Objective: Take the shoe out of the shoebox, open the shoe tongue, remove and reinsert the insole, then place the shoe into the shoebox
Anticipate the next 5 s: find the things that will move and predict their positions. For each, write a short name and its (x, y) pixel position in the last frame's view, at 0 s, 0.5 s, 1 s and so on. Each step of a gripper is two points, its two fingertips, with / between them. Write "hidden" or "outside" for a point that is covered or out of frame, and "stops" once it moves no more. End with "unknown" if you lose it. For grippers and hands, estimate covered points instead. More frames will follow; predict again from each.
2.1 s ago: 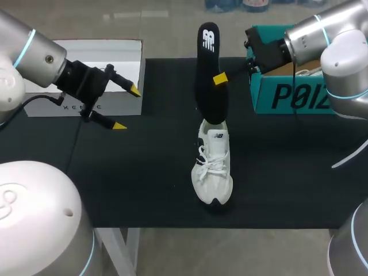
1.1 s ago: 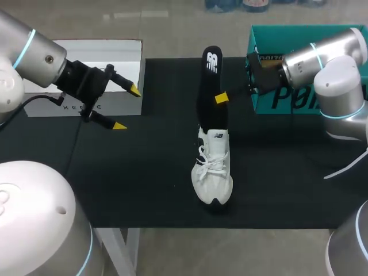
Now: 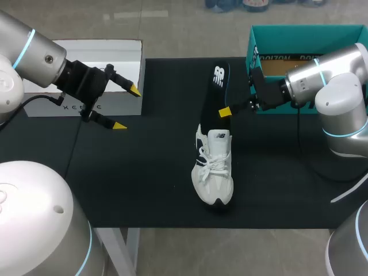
black insole: (215, 108) (214, 112) (214, 124) (214, 128) (213, 133) (212, 133) (212, 140) (213, 146) (213, 147) (212, 149) (212, 156)
robot's right gripper: (220, 114)/(220, 114) (218, 120)/(218, 119) (219, 133)/(219, 133) (217, 141)/(217, 141) (211, 130)/(216, 126) (209, 124)/(212, 121) (212, 129)/(212, 129) (211, 139)/(212, 138) (210, 128)/(216, 125) (213, 125)/(214, 124) (213, 138)/(214, 137)

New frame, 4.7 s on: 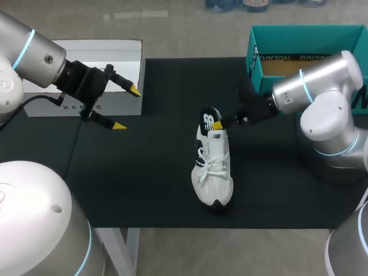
black insole: (212, 150) (212, 160) (212, 159) (212, 159) (212, 164) (214, 163) stops
robot's right gripper: (213, 127)/(214, 127) (213, 141)/(213, 141) (210, 131)/(216, 128) (211, 129)/(214, 127) (212, 137)/(212, 137) (208, 131)/(215, 127) (212, 119)/(226, 112) (203, 119)/(223, 112) (207, 123)/(224, 118) (212, 133)/(212, 132) (210, 140)/(210, 140)

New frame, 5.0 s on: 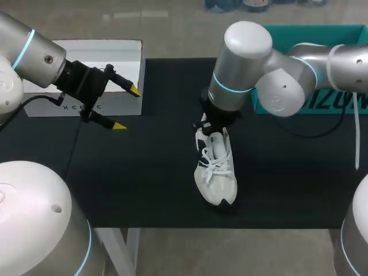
robot's right gripper: (210, 140)/(210, 140) (208, 141)/(208, 141) (211, 128)/(211, 128) (208, 133)/(208, 133) (210, 138)/(210, 138) (214, 132)/(214, 132) (206, 138)/(219, 134) (201, 129)/(226, 122) (208, 131)/(226, 125) (217, 142)/(218, 142) (214, 144)/(214, 144)

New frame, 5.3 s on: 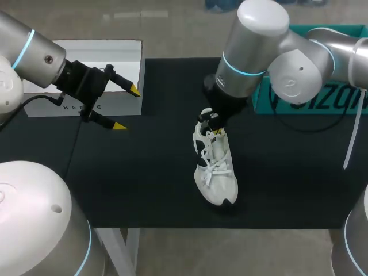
white sneaker: (214, 159) (214, 159) (214, 159) (214, 159) (214, 159) (214, 159) (214, 159) (214, 159) (215, 158) (215, 150) (222, 122)
black insole: (214, 163) (214, 163) (214, 163) (214, 163) (214, 163) (214, 163) (214, 163) (214, 163) (215, 162) (215, 154) (222, 126)
robot's right gripper: (213, 133)/(213, 133) (210, 125)/(210, 125) (206, 128)/(211, 122) (202, 132)/(216, 113) (211, 135)/(212, 109) (213, 124)/(212, 100) (212, 123)/(211, 100) (210, 125)/(209, 103) (210, 116)/(210, 110) (208, 109)/(208, 107) (223, 76)/(223, 74)

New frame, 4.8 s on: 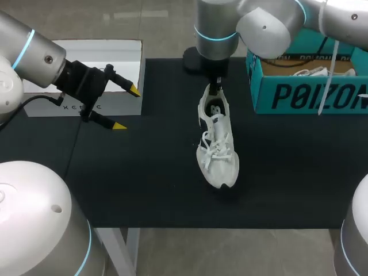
white sneaker: (217, 139) (229, 98) (237, 88) (243, 77) (258, 57) (275, 48) (281, 43) (306, 25) (315, 30) (315, 41) (312, 42)
black insole: (217, 142) (229, 102) (237, 92) (244, 81) (259, 62) (277, 53) (282, 48) (306, 32) (315, 35) (315, 47) (312, 48)
robot's right gripper: (215, 92)/(215, 90) (237, 49)/(238, 47) (255, 32)/(256, 30) (255, 32)/(256, 30) (287, 8)/(289, 7) (321, 14)/(324, 13) (322, 13)/(325, 13) (356, 2)/(359, 3) (366, 16)/outside (362, 26)/(364, 27) (355, 28)/(358, 28)

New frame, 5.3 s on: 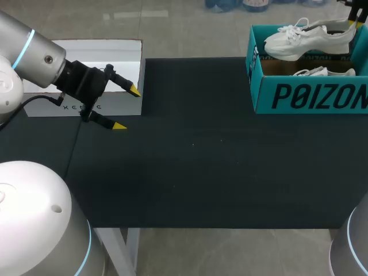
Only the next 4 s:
white sneaker: (310, 41) (309, 40) (310, 51) (310, 59) stops
black insole: (310, 47) (309, 46) (310, 57) hidden hidden hidden hidden hidden hidden
robot's right gripper: (353, 26)/(355, 26) (352, 26)/(354, 27) (352, 37)/(354, 37) (349, 50)/(351, 50) (348, 52)/(353, 54) (343, 35)/(366, 41) (345, 27)/outside stops

